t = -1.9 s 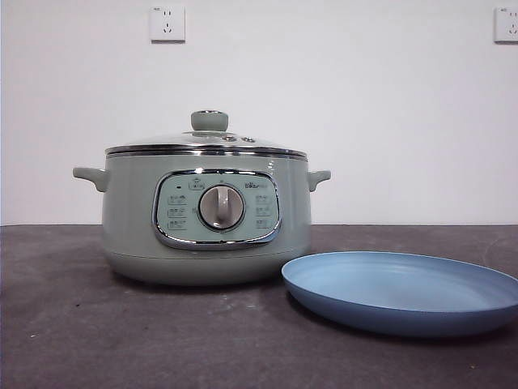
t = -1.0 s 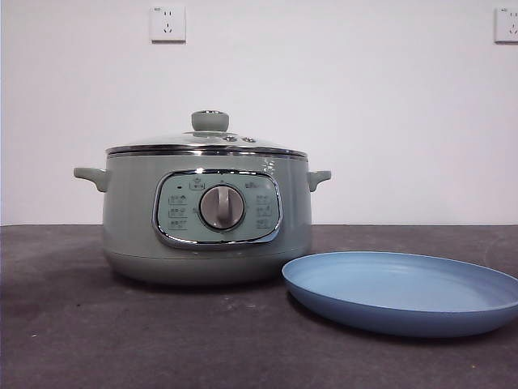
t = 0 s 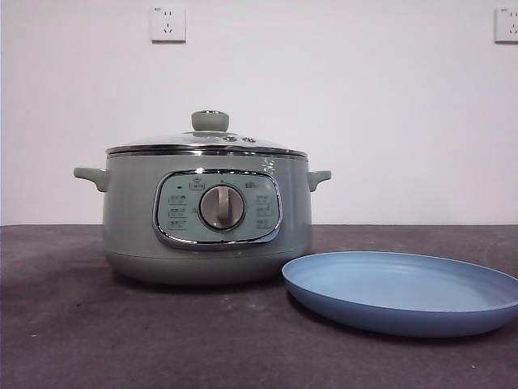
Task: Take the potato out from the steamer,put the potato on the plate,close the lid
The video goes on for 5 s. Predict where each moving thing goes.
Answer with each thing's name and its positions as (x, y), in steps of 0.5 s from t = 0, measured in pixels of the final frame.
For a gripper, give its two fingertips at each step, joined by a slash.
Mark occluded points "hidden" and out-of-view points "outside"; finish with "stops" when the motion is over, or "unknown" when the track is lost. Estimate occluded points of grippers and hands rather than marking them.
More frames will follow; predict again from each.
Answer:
glass steamer lid with knob: (207, 139) (207, 139) (207, 139) (207, 139) (207, 139) (208, 139) (178, 66) hidden hidden hidden hidden
left gripper: outside (66, 6)/(112, 0) (129, 42)/(174, 15) (181, 109)/(227, 94) (194, 129)/(237, 118) (202, 129)/(230, 123) (170, 46)/(196, 39) outside outside outside outside
right gripper: outside outside outside outside outside outside outside (332, 0)/(386, 32) (203, 41)/(266, 91) (159, 158)/(220, 169) (176, 198)/(233, 203)

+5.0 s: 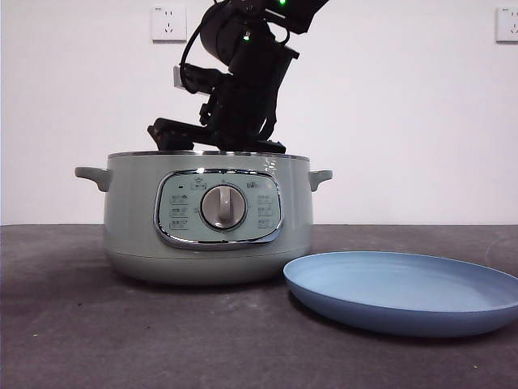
glass steamer lid with knob: hidden hidden hidden hidden hidden hidden hidden hidden (150, 36) (194, 102) (207, 134)
orange-brown potato: hidden hidden (254, 50) (353, 7) (409, 113) (402, 228) (393, 272) stops
left gripper: outside outside outside outside outside outside outside outside outside (187, 81)/(215, 75) (201, 122)/(227, 116)
right gripper: (176, 200)/(233, 204) (197, 187)/(233, 192) (227, 40)/(278, 44) (321, 6)/(379, 5) (374, 108)/(433, 93) (367, 223)/(423, 213) (358, 257)/(417, 252) (356, 223)/(430, 228) (373, 129)/(455, 150) outside outside

